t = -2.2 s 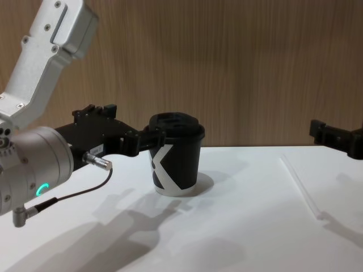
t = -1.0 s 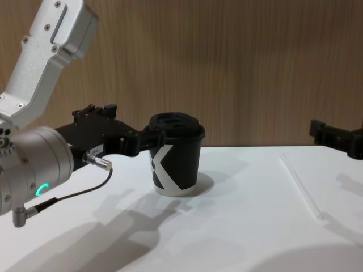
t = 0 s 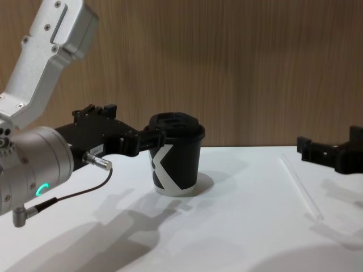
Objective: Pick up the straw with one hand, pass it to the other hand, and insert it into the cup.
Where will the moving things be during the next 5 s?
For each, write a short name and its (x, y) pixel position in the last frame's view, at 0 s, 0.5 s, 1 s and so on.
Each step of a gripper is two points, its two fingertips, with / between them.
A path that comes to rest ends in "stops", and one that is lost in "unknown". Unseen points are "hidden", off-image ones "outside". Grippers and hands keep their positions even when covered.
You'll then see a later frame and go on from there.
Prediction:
white straw: (301, 186) (301, 186) (301, 186) (301, 186) (301, 186) (301, 186) (301, 186) (301, 186) (301, 186) (301, 185) (294, 182)
right gripper: (300, 146)/(353, 134) (295, 169)/(346, 155) (295, 178)/(346, 167) (292, 185)/(342, 173) (292, 190)/(340, 178) (295, 193)/(343, 182) (295, 195)/(343, 185) (296, 198)/(343, 188) (302, 200)/(337, 193) (311, 200)/(327, 197) (315, 198)/(320, 197)

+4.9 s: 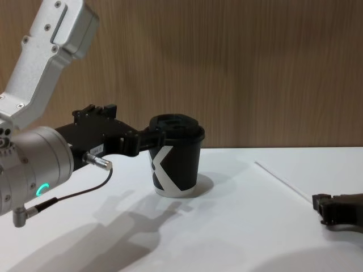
white straw: (295, 186) (291, 165) (283, 109) (268, 41) (262, 2) (252, 2) (219, 2) (201, 3) (197, 4) stops
left gripper: (162, 137)/(113, 110) (162, 137)/(113, 110) (162, 137)/(113, 110) (162, 137)/(113, 110) (162, 137)/(113, 110) (162, 137)/(113, 110) (162, 136)/(112, 110) (159, 125)/(109, 106) (144, 96)/(97, 93) (124, 65)/(80, 70) (114, 38)/(71, 43)
right gripper: (315, 203)/(320, 201) (314, 180)/(319, 179) (309, 128)/(314, 127) (295, 63)/(300, 62) (269, 13)/(274, 12) (233, 0)/(238, 0) (202, 0)/(207, 0) (190, 0)/(195, 0) (185, 0)/(190, 0) stops

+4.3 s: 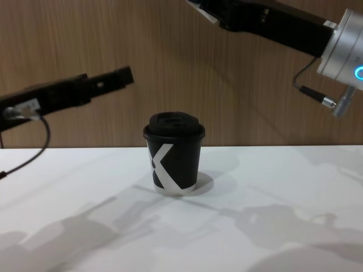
white straw: (196, 4) (196, 4) (196, 4) (196, 4) (196, 4) (196, 4) (196, 4) (196, 4) (193, 4) (185, 3) (177, 2)
left gripper: (129, 75)/(84, 81) (118, 48)/(75, 54) (107, 22)/(66, 26) (102, 0)/(62, 4) (120, 0)/(79, 2) (138, 0)/(97, 0) (156, 0)/(114, 0) (165, 0)/(129, 0) (162, 0)/(136, 0) (157, 0)/(140, 0) (153, 0)/(144, 0)
right gripper: (184, 0)/(189, 0) (184, 0)/(189, 0) (184, 0)/(189, 0) (184, 0)/(189, 0) (184, 0)/(189, 0) (184, 0)/(189, 0) (184, 0)/(189, 0) (184, 0)/(189, 0) (182, 0)/(191, 0) (175, 0)/(195, 0) (168, 0)/(199, 0)

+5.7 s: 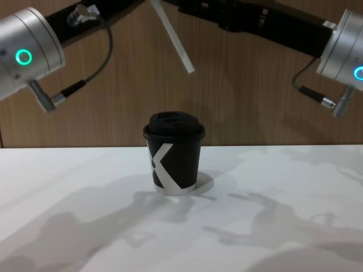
white straw: (164, 19) (158, 39) (159, 56) (162, 57) (166, 59) (168, 60) (171, 62) stops
left gripper: (153, 0)/(147, 0) (162, 14)/(154, 15) (164, 35)/(157, 35) (168, 40)/(161, 40) (172, 45)/(165, 45) (175, 48)/(169, 48) (178, 50)/(172, 49) (181, 52)/(175, 51) (180, 47)/(173, 47) stops

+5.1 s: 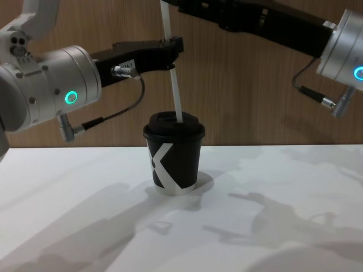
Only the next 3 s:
white straw: (172, 62) (174, 68) (177, 73) (180, 83) (185, 102) stops
left gripper: (180, 45)/(173, 45) (185, 55)/(174, 55) (191, 66)/(175, 64) (191, 74)/(166, 73) (183, 79)/(141, 78) (178, 86)/(136, 86) (182, 78)/(141, 81)
right gripper: (164, 0)/(201, 0) (164, 0)/(201, 0) (164, 0)/(201, 0) (165, 2)/(202, 1) (168, 8)/(203, 2) (192, 43)/(227, 35) (208, 63)/(243, 55)

